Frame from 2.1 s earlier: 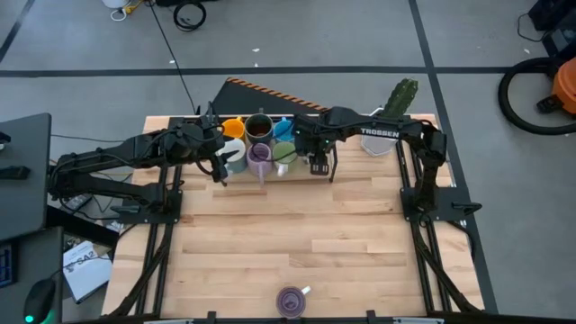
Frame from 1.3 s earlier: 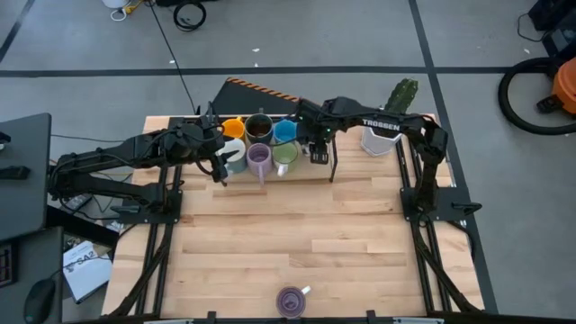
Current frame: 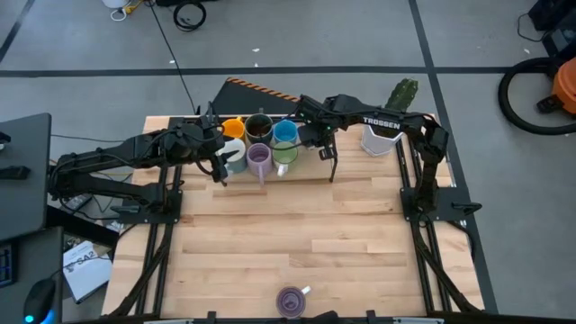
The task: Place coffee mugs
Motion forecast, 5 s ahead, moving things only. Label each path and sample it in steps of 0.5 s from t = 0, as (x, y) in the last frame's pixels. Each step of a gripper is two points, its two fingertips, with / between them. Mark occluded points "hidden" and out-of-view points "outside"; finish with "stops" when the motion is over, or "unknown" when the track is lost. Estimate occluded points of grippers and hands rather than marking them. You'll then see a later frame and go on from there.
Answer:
robot's left gripper: (235, 139)/(239, 150) (235, 140)/(239, 150) (235, 139)/(239, 150) (236, 139)/(240, 149) (235, 139)/(239, 150) (235, 139)/(239, 150) (235, 140)/(239, 150) (238, 148)/(241, 159) (240, 159)/(242, 169) (240, 167)/(242, 177) (240, 167)/(242, 177)
robot's right gripper: (315, 142)/(313, 137) (314, 142)/(312, 136) (312, 146)/(311, 139) (312, 149)/(310, 138) (312, 147)/(310, 135) (305, 149)/(304, 136) (299, 179)/(297, 165) (298, 218)/(295, 202) (296, 264)/(293, 248) (303, 291)/(299, 276) (311, 296)/(308, 281)

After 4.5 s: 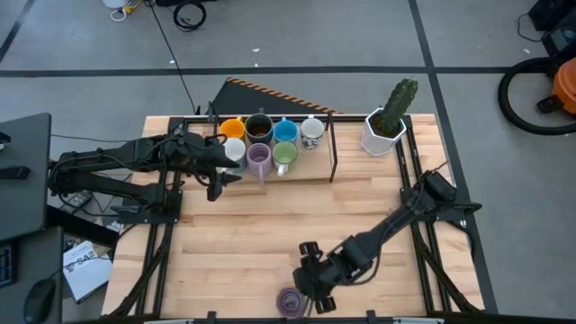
purple mug with white handle: (292, 302) (291, 302) (291, 302) (297, 292) (301, 280) (300, 266) (303, 244) (308, 220) stops
robot's right gripper: (303, 291)/(299, 276) (311, 296)/(308, 281) (307, 296)/(304, 283) (304, 284)/(304, 280) (305, 262)/(305, 260) (308, 250)/(309, 247) (321, 226)/(322, 224) (326, 211)/(327, 209) (326, 205)/(328, 204) (327, 214)/(332, 209) (331, 221)/(335, 213)

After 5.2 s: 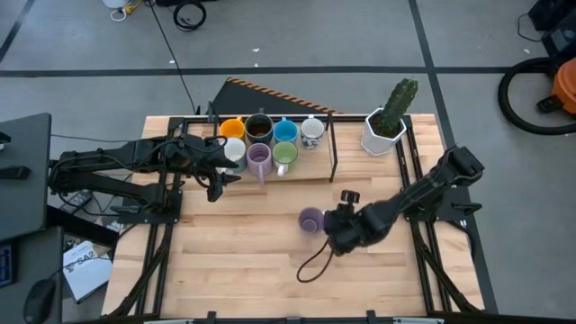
purple mug with white handle: (312, 221) (307, 224) (307, 224) (307, 224) (307, 224) (307, 224) (307, 224) (308, 224) (309, 228) (310, 232) (310, 233)
robot's left gripper: (239, 167)/(241, 177) (238, 168)/(240, 178) (238, 168)/(240, 178) (238, 168)/(240, 178) (241, 167)/(243, 177) (245, 170)/(247, 180) (254, 186)/(253, 198) (250, 197)/(248, 209) stops
robot's right gripper: (332, 221)/(334, 212) (328, 221)/(327, 212) (326, 217)/(324, 209) (330, 215)/(328, 206) (334, 215)/(326, 197) (324, 225)/(314, 208) (322, 226)/(312, 210) (327, 229)/(321, 213) (329, 244)/(326, 229) (319, 260)/(320, 245) (318, 260)/(319, 244)

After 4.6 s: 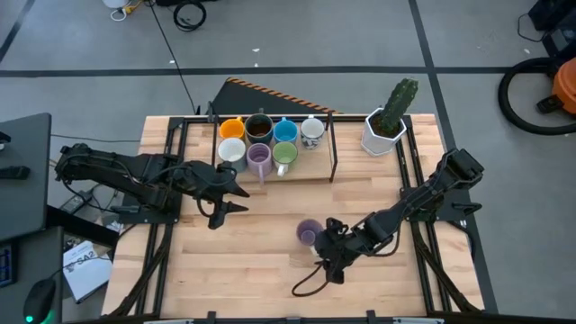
robot's left gripper: (250, 197)/(248, 209) (250, 197)/(248, 209) (250, 197)/(249, 208) (248, 198)/(247, 209) (248, 198)/(247, 209) (248, 198)/(247, 209) (247, 198)/(246, 209) (240, 189)/(240, 200) stops
robot's right gripper: (316, 263)/(316, 247) (316, 259)/(316, 242) (306, 257)/(307, 241) (308, 250)/(309, 238) (308, 248)/(309, 240) (309, 245)/(309, 243) (311, 224)/(311, 222) (309, 199)/(309, 197) (307, 178)/(308, 176) (308, 168)/(308, 166) (309, 169)/(310, 168)

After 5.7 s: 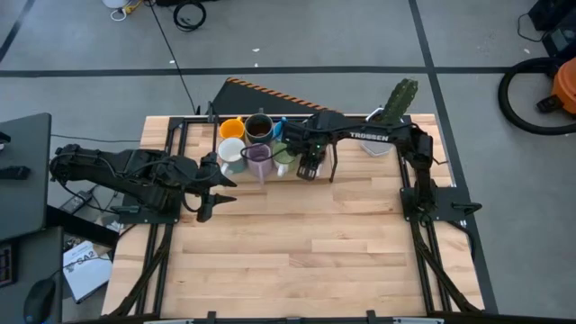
robot's left gripper: (237, 187)/(237, 199) (237, 189)/(236, 200) (239, 188)/(238, 200) (242, 211)/(240, 223) (235, 208)/(234, 220) (233, 201)/(232, 212) (232, 188)/(232, 198) stops
robot's right gripper: (308, 167)/(310, 159) (311, 161)/(313, 153) (314, 148)/(317, 140) (319, 167)/(322, 159) (334, 176)/(336, 168) (340, 180)/(341, 172) (343, 181)/(344, 174) stops

